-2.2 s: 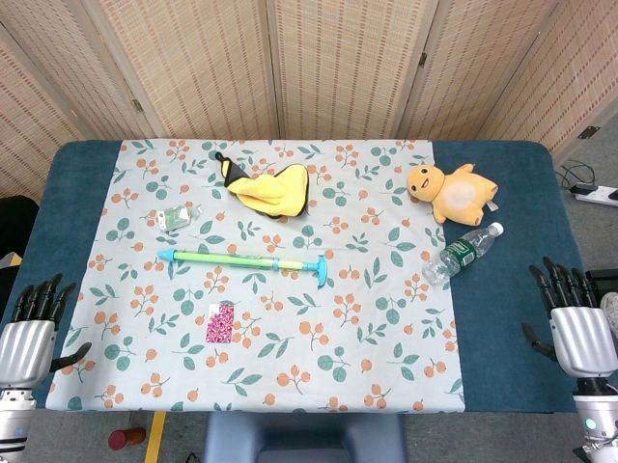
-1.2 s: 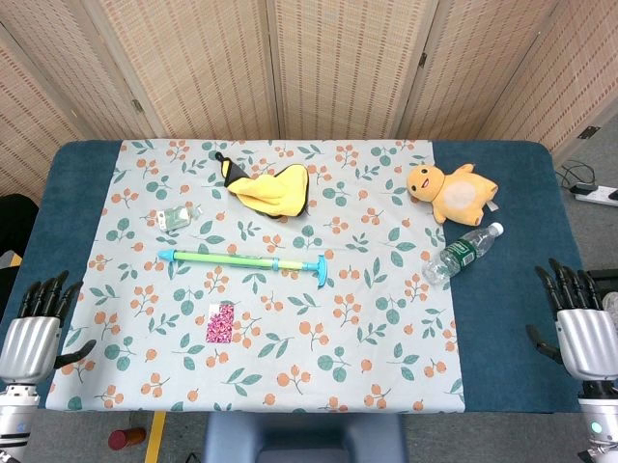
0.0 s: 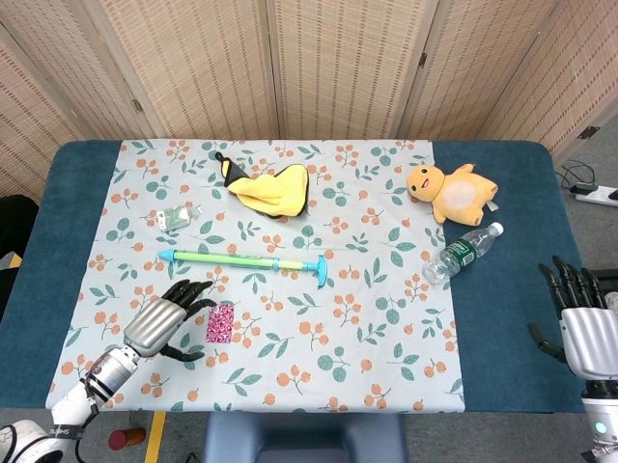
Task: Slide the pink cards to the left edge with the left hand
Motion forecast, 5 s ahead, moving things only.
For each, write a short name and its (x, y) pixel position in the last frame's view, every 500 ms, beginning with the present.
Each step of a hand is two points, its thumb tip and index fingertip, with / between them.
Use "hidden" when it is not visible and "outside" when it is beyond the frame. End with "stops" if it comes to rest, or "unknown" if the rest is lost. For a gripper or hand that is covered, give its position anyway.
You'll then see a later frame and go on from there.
pink patterned card: (220, 323) (220, 323) (220, 323) (220, 323) (211, 321) (198, 320) stops
pink patterned card: (220, 323) (220, 323) (220, 323) (220, 323) (209, 321) (186, 321) (171, 322) (171, 322) (166, 323) (158, 325) (154, 326)
pink patterned card: (220, 323) (220, 323) (220, 323) (220, 323) (208, 321) (182, 322) (162, 324) (163, 323) (159, 324) (150, 327) (141, 328)
left robot hand: (204, 354)/(215, 304) (228, 356)/(230, 317) (233, 356)/(232, 320) (235, 356)/(231, 322) (225, 354)/(220, 321) (200, 350)/(192, 320) (182, 351)/(172, 322) (192, 352)/(182, 321) (185, 349)/(174, 321) (176, 350)/(164, 323) (167, 351)/(154, 325)

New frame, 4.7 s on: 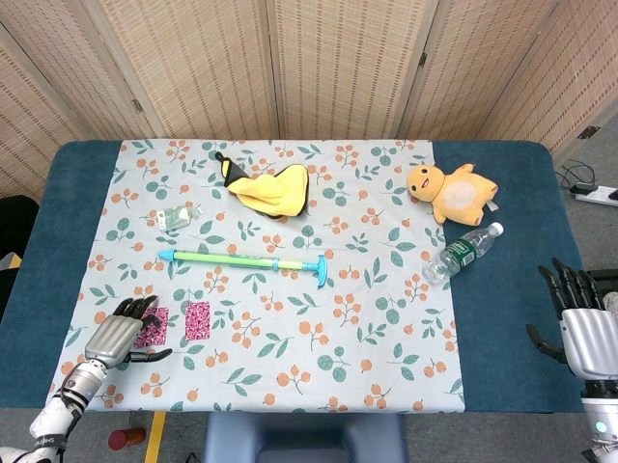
pink patterned card: (144, 328) (140, 329) (138, 329) (138, 329) (136, 329) (125, 332) (119, 334) stops
left robot hand: (172, 351)/(159, 325) (164, 350)/(151, 325) (153, 350)/(138, 326) (154, 350)/(139, 326) (167, 352)/(153, 325) (155, 350)/(139, 326) (154, 349)/(141, 321) (166, 347)/(168, 307) (187, 345)/(191, 301) (201, 345)/(203, 301) (202, 346)/(202, 303)
right robot hand: (527, 325)/(539, 266) (527, 325)/(539, 266) (526, 325)/(538, 266) (527, 326)/(539, 267) (530, 326)/(542, 268) (527, 325)/(539, 267) (527, 326)/(540, 267) (531, 327)/(544, 269) (536, 328)/(550, 269) (540, 327)/(555, 269) (542, 328)/(557, 269)

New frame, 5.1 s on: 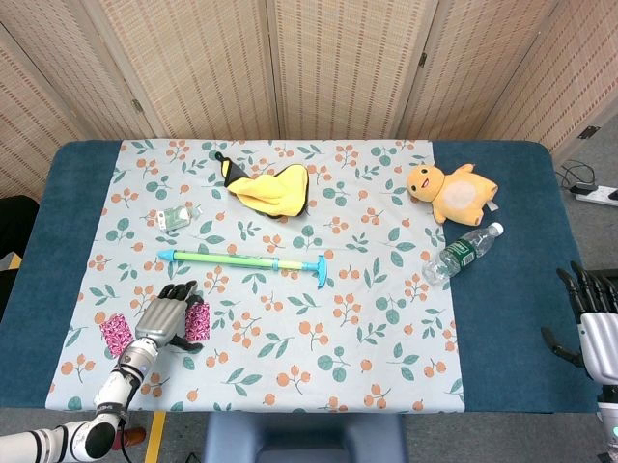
pink patterned card: (197, 321) (196, 321) (170, 321) (127, 326) (120, 331) stops
left robot hand: (202, 346)/(202, 303) (200, 342)/(197, 302) (174, 341)/(167, 302) (134, 343)/(121, 309) (128, 349)/(115, 313) (127, 350)/(112, 316) (124, 351)/(108, 317) (132, 351)/(121, 309) (143, 350)/(144, 301) (149, 350)/(154, 303) (152, 348)/(155, 305)

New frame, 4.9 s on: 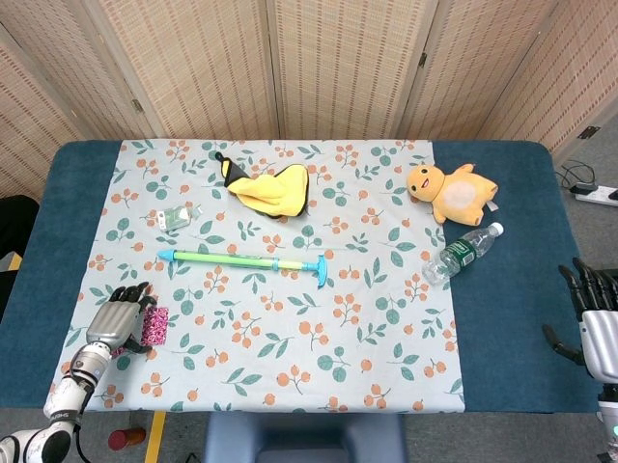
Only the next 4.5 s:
pink patterned card: (154, 326) (155, 326) (132, 326) (118, 331) stops
left robot hand: (152, 348)/(155, 305) (153, 347)/(155, 308) (134, 345)/(127, 309) (120, 351)/(110, 316) (117, 355)/(106, 320) (117, 356)/(106, 319) (118, 356)/(106, 313) (121, 354)/(109, 303) (127, 350)/(116, 297) (133, 345)/(122, 292)

